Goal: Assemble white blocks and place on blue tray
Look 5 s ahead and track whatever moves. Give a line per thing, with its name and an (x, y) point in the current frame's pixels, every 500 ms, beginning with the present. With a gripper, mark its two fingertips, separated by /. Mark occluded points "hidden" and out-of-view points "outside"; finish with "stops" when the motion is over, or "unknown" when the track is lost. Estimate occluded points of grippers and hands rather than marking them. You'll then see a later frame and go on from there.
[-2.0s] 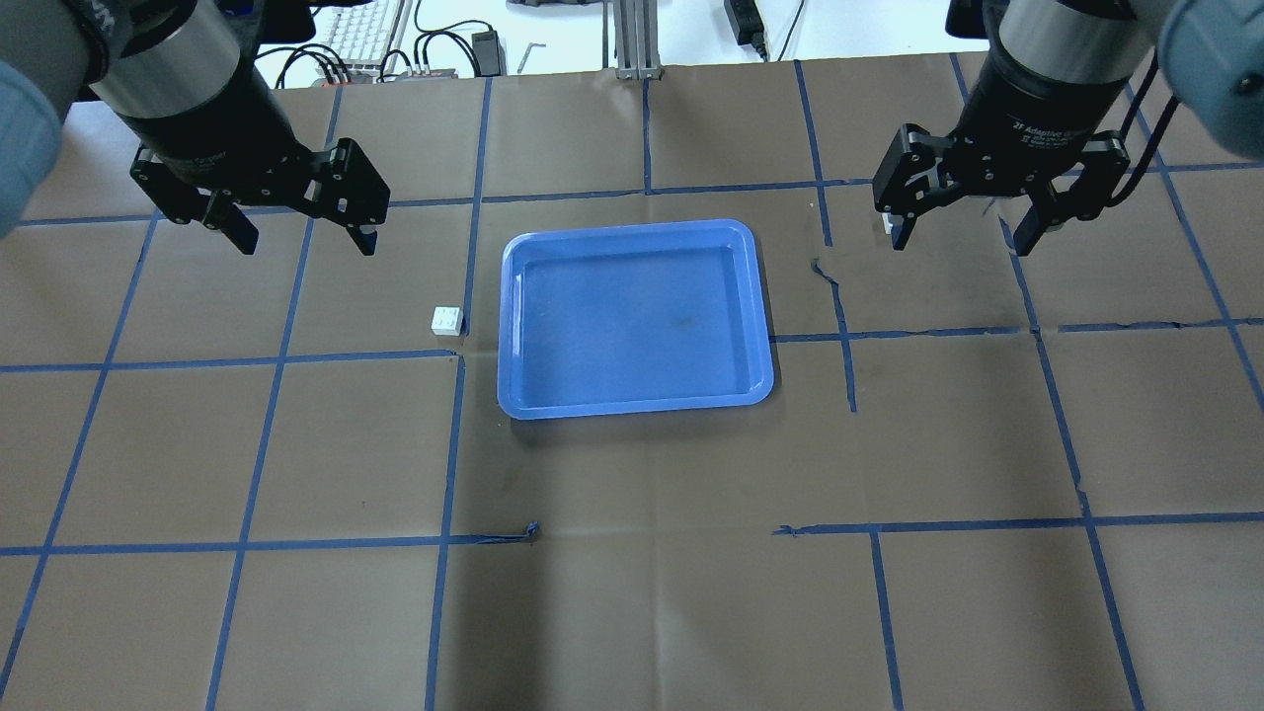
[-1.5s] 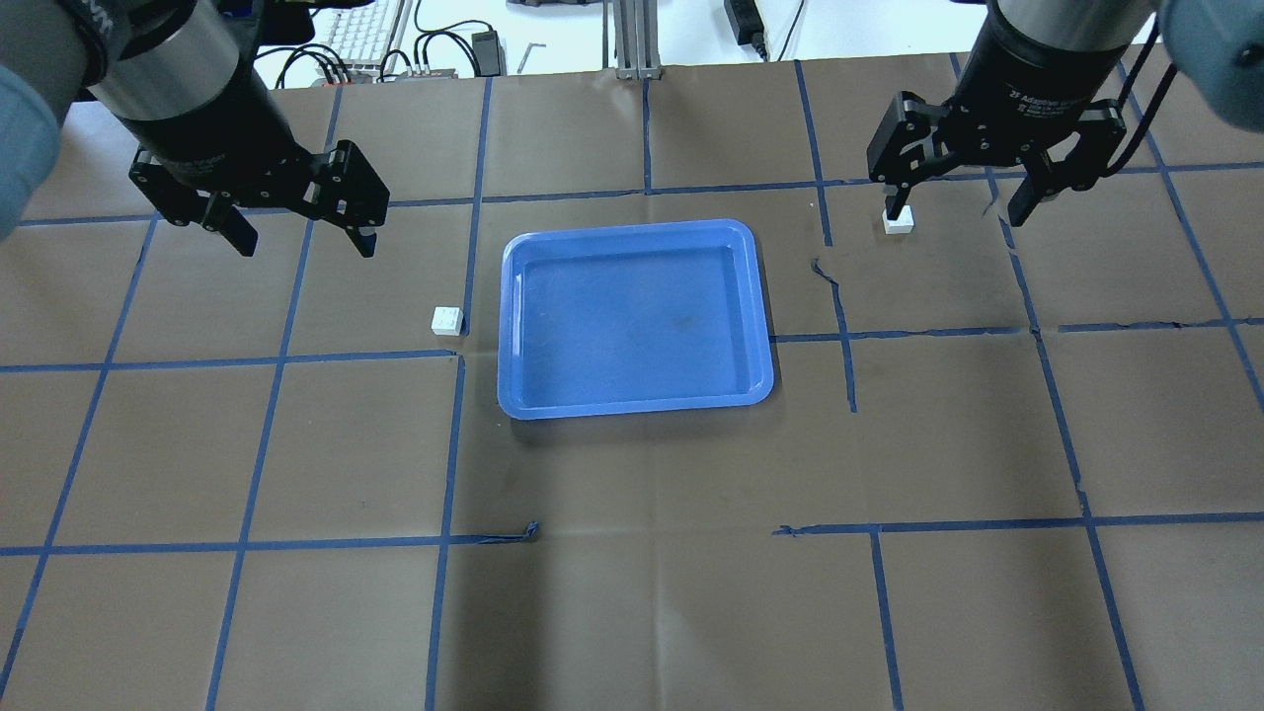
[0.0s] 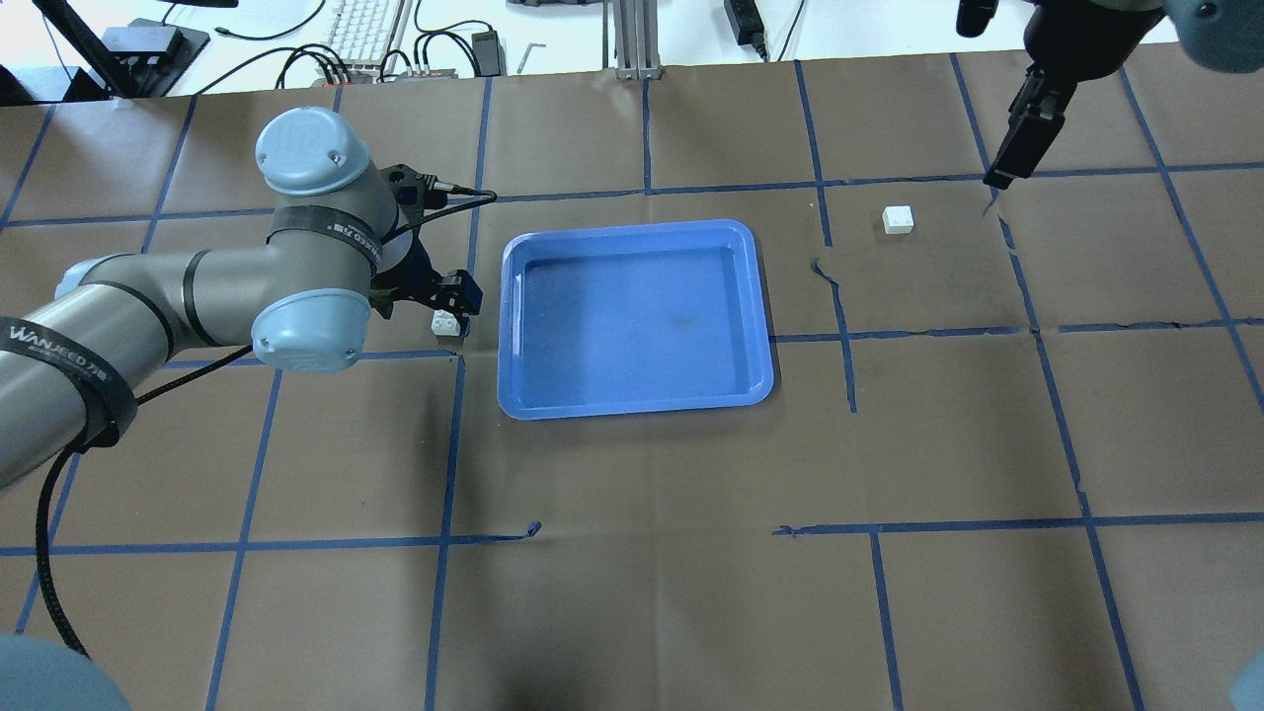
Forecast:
white block: (446, 320) (446, 320) (443, 317) (437, 314) (434, 290) (499, 282) (569, 291) (602, 309) (613, 322) stops
white block: (897, 219) (897, 219) (897, 219) (897, 219) (897, 219) (897, 219) (897, 219) (906, 198) (918, 176) (896, 194) (819, 222)
robot's left gripper: (394, 312)/(463, 318) (409, 315)/(473, 323) (421, 321)/(475, 329) (425, 315)/(449, 319) (421, 280)/(441, 294) (487, 259)/(493, 283) (564, 280)/(563, 305) (607, 297)/(605, 321) (610, 312)/(608, 338) (608, 287)/(605, 346) (547, 242)/(549, 311)
robot's right gripper: (995, 176)/(1016, 110) (993, 107)/(983, 44) (965, 159)/(947, 102) (932, 217)/(910, 163) (923, 239)/(902, 187) (916, 240)/(900, 191) (907, 232)/(898, 204) (911, 213)/(905, 193) (931, 179)/(925, 157) (917, 208)/(911, 185) (827, 233)/(825, 209)

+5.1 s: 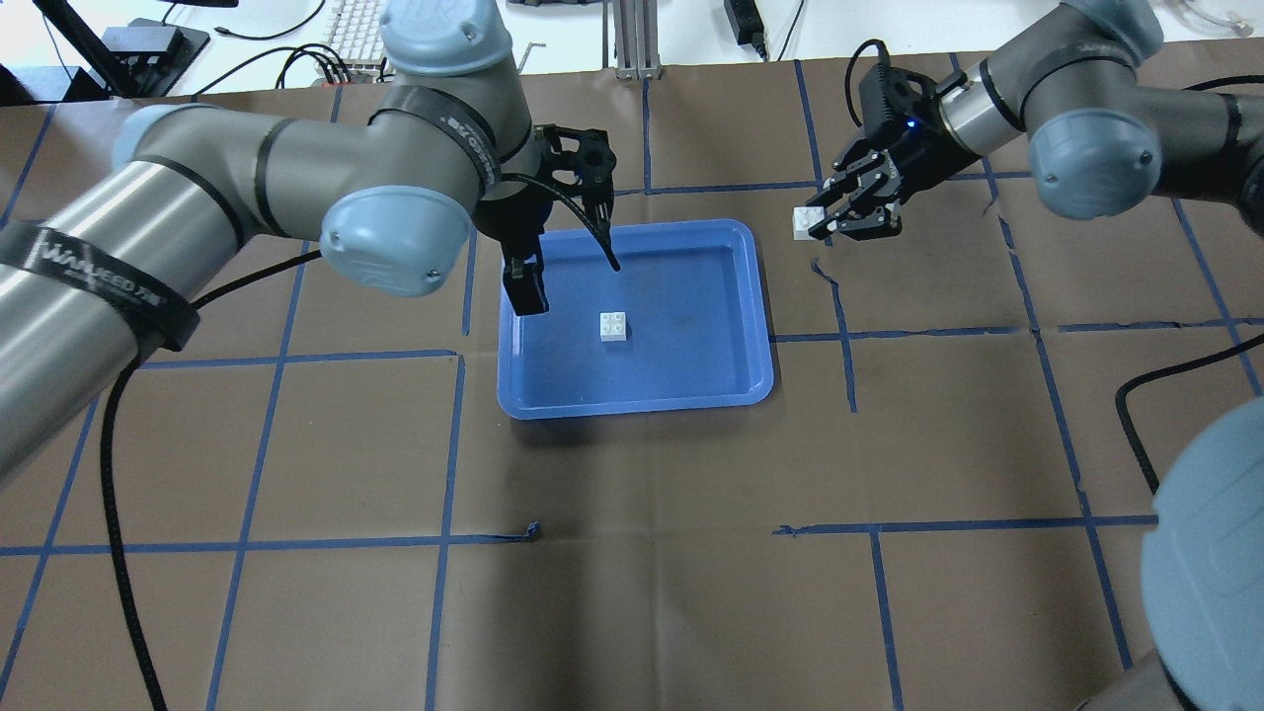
white block: (808, 223) (695, 247) (662, 289) (654, 306) (639, 322) stops
robot's left gripper: (531, 236)/(537, 306) (365, 207)/(413, 272) (282, 218)/(376, 238) (267, 230)/(371, 213) (258, 242)/(364, 217) (247, 249)/(355, 227) (243, 251)/(351, 241) stops
robot's right gripper: (813, 235)/(811, 211) (699, 260)/(702, 236) (665, 301)/(668, 278) (656, 318)/(659, 295) (642, 334)/(644, 311) stops

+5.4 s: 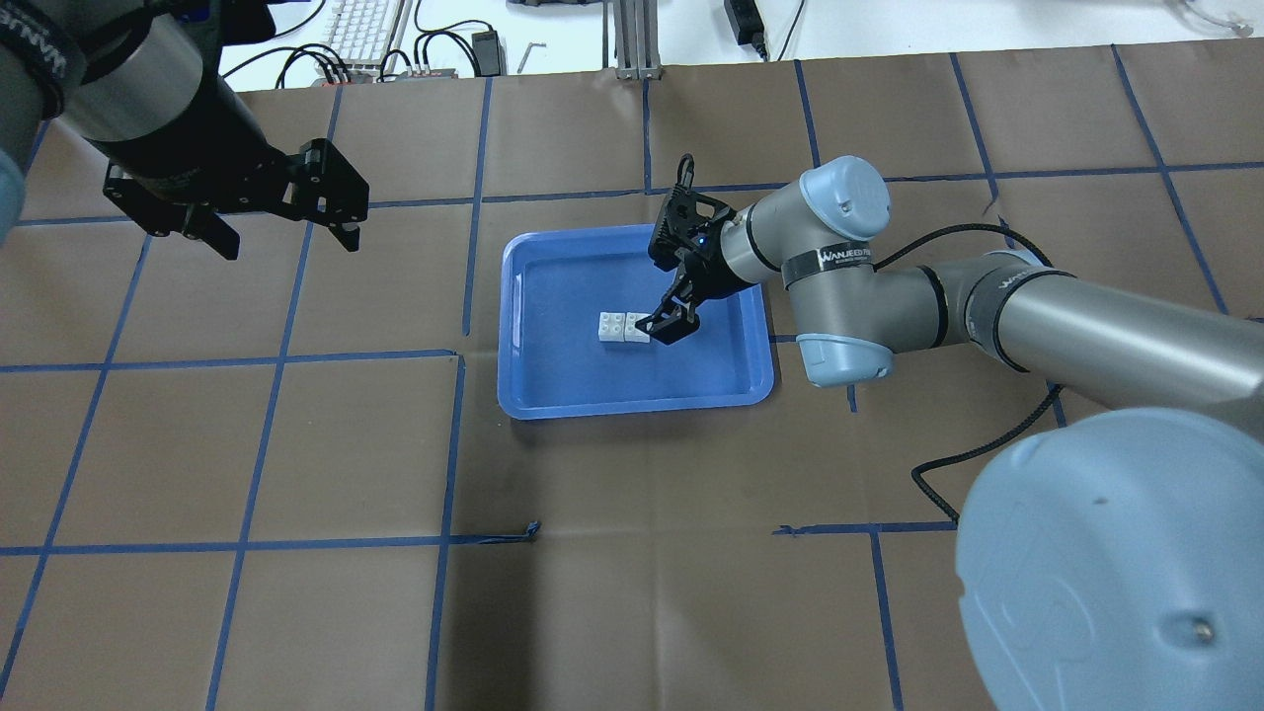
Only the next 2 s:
robot's right gripper: (643, 326)/(661, 272) (684, 287)/(724, 240) (763, 239)/(820, 202) (852, 204)/(937, 190) (892, 188)/(1000, 185)

